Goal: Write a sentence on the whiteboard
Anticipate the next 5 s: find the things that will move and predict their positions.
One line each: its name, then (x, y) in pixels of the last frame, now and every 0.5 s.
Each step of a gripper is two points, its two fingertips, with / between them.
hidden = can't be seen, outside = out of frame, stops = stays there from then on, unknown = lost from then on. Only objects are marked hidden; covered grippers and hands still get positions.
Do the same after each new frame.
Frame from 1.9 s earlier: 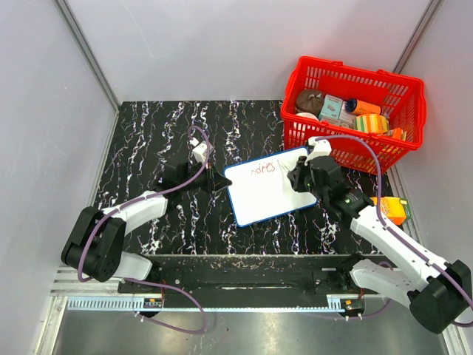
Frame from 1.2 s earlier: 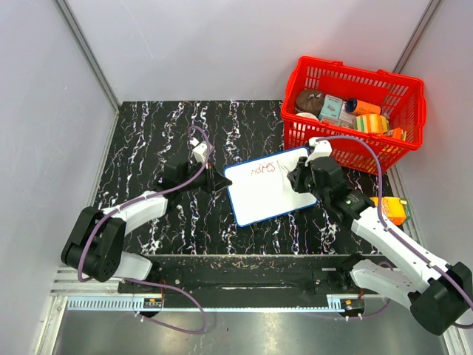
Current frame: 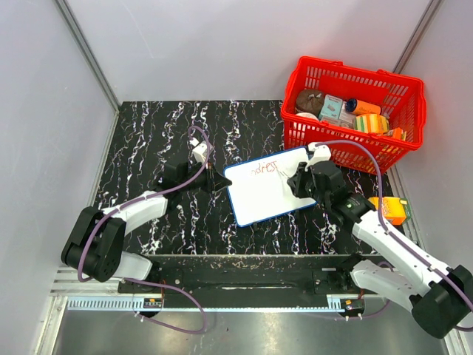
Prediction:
red marker pen: (290, 179) (291, 181) (290, 181) (285, 183) (277, 189) (268, 196) (265, 197) stops
robot's right gripper: (290, 180)/(292, 180) (290, 184)/(293, 184) (293, 180)/(295, 180) (283, 184)/(286, 183) (279, 189)/(281, 188) (269, 199)/(271, 198) (266, 200)/(268, 199) stops

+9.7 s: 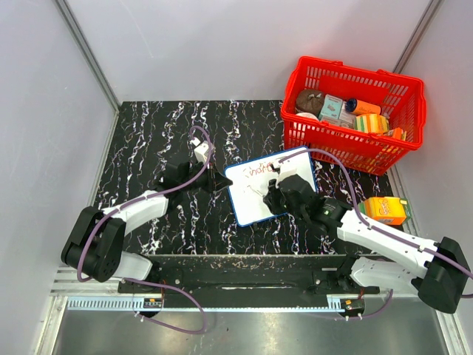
red marker pen: (264, 196) (266, 194) (264, 195) (263, 196) (263, 197) (264, 200) (267, 200) (267, 192) (265, 186) stops
robot's left gripper: (229, 181)/(230, 181) (230, 181)/(230, 181) (230, 181)/(231, 181) (230, 181)/(230, 181) (230, 181)/(231, 181) (230, 181)/(231, 181) (230, 181)/(231, 181) (218, 175)/(229, 181) (212, 163)/(232, 177) (236, 184)/(246, 210) (242, 199)/(243, 199)
robot's right gripper: (266, 199)/(268, 198) (267, 195)/(269, 195) (265, 197)/(268, 196) (264, 198)/(267, 197) (265, 199)/(267, 198) (265, 204)/(268, 203) (268, 203)/(270, 202) (268, 192)/(270, 192) (264, 185)/(266, 184) (254, 193)/(256, 192) (255, 194)/(255, 193)

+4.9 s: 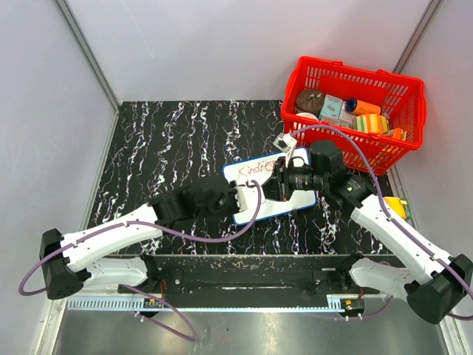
red marker pen: (262, 188) (260, 186) (262, 185) (271, 178) (271, 180) (270, 181) (272, 176) (270, 173) (267, 173) stops
robot's left gripper: (242, 197)/(242, 198) (242, 194)/(242, 196) (243, 199)/(244, 200) (257, 192)/(258, 193) (258, 194)/(258, 196) (235, 177)/(252, 200) (207, 177)/(224, 181) (224, 176)/(234, 178) (240, 179)/(240, 179) stops
robot's right gripper: (254, 194)/(255, 193) (251, 193)/(260, 184) (267, 184)/(282, 170) (259, 187)/(265, 174) (262, 180)/(262, 179) (268, 176)/(269, 175) (273, 171)/(275, 171) (269, 168)/(271, 167) (266, 168)/(268, 167) (265, 173)/(267, 172) (266, 169)/(268, 168)

